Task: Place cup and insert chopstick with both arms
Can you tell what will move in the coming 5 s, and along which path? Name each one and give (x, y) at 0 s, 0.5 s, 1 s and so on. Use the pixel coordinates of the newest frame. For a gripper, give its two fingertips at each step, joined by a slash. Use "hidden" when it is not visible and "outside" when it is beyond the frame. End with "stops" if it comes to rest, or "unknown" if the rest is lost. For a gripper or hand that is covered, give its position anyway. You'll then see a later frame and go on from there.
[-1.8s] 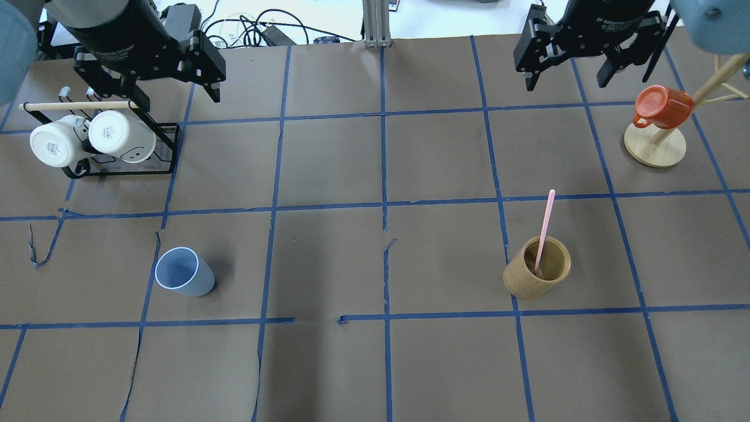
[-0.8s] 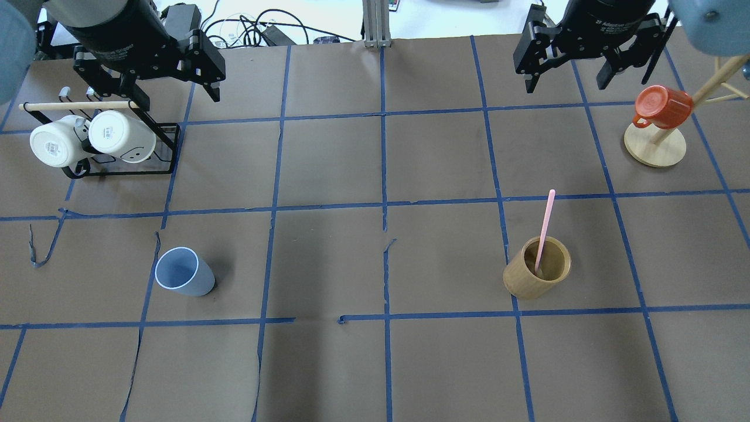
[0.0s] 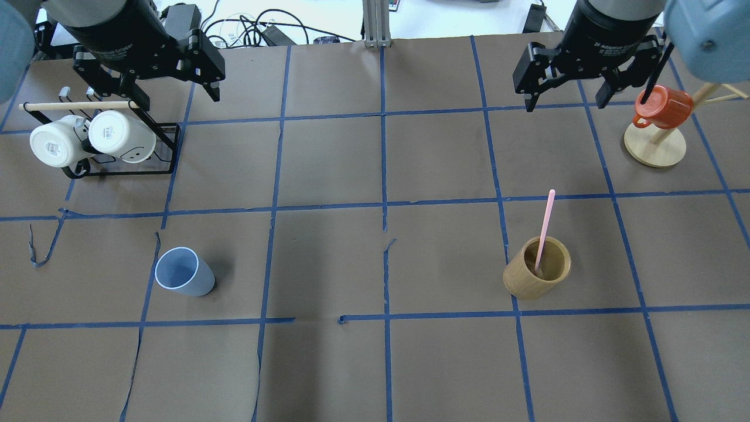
robot's left gripper: (150, 104)/(215, 95) (150, 105)/(214, 96) (150, 106)/(214, 98) (149, 107)/(214, 99) (150, 108)/(214, 99) (151, 114)/(215, 108) (152, 117)/(216, 112) (152, 118)/(216, 112) (158, 140)/(219, 138) (174, 209)/(226, 210) (174, 261)/(221, 261)

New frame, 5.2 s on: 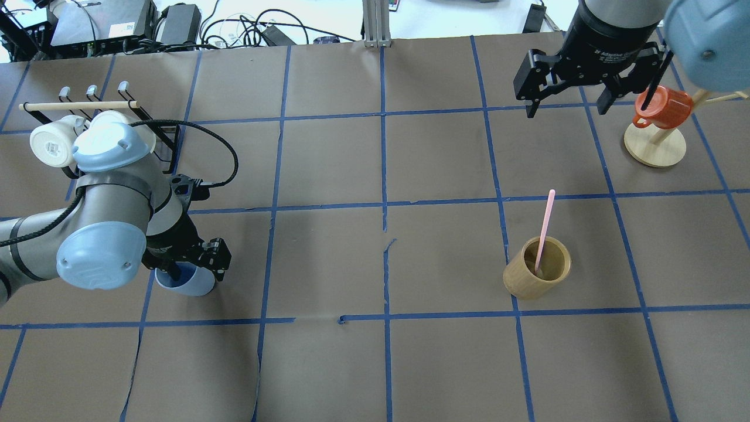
light blue cup: (184, 272) (185, 273) (204, 243) (259, 199) (326, 184) (375, 183) (383, 184) stops
robot's left gripper: (177, 269)/(220, 269) (195, 268)/(205, 268) (211, 228)/(213, 227) (276, 185)/(278, 185) (351, 167)/(353, 166) (389, 174)/(393, 173) (373, 164)/(397, 155) (301, 127)/(350, 110) (198, 137)/(260, 128) (149, 164)/(213, 164) (142, 158)/(206, 159)
robot's right gripper: (533, 110)/(599, 108) (534, 110)/(599, 108) (534, 110)/(599, 108) (534, 110)/(599, 108) (534, 111)/(599, 108) (534, 111)/(599, 108) (534, 110)/(600, 108) (534, 112)/(600, 110) (544, 141)/(604, 143) (535, 172)/(590, 175) (530, 190)/(578, 190)

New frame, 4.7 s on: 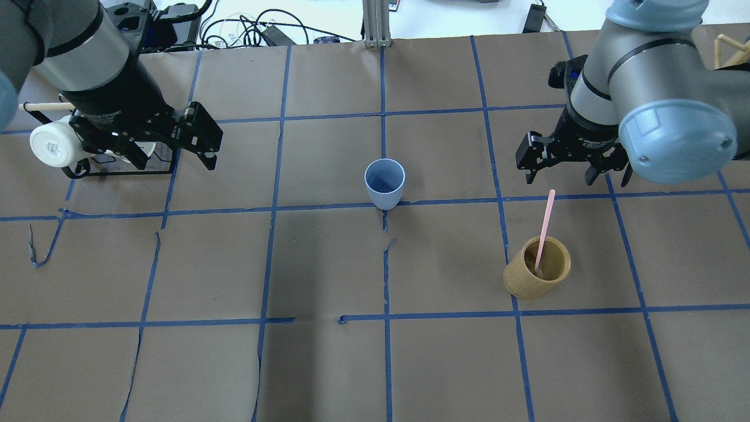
pink chopstick: (544, 236) (544, 236) (544, 236) (544, 236) (544, 236) (546, 230) (551, 167) (484, 142) (399, 133) (395, 145) (390, 156)
robot's right gripper: (533, 179)/(587, 181) (529, 195)/(576, 194) (538, 205)/(566, 205) (548, 210)/(560, 209) (550, 208)/(554, 208) (554, 198)/(559, 198) (569, 131)/(575, 131) (503, 89)/(509, 89) (409, 97)/(414, 97) (392, 112)/(396, 112) (395, 126)/(400, 126)

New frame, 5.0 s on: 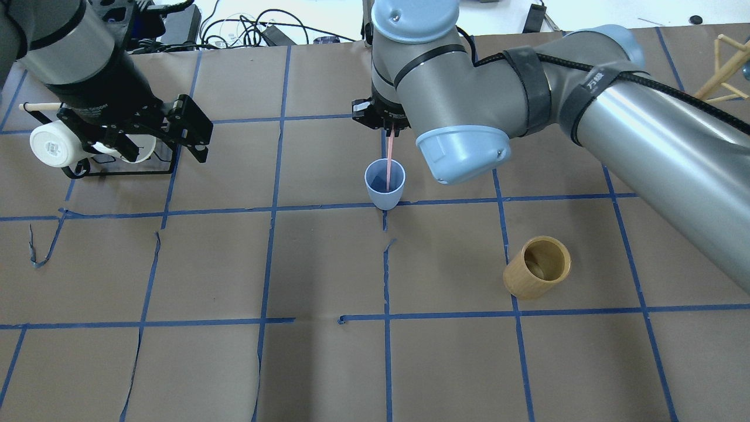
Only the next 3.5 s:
robot's right gripper: (395, 125)/(399, 125) (397, 136)/(402, 136) (396, 137)/(413, 136) (438, 107)/(464, 105) (501, 108)/(560, 99) (513, 120)/(575, 113) stops

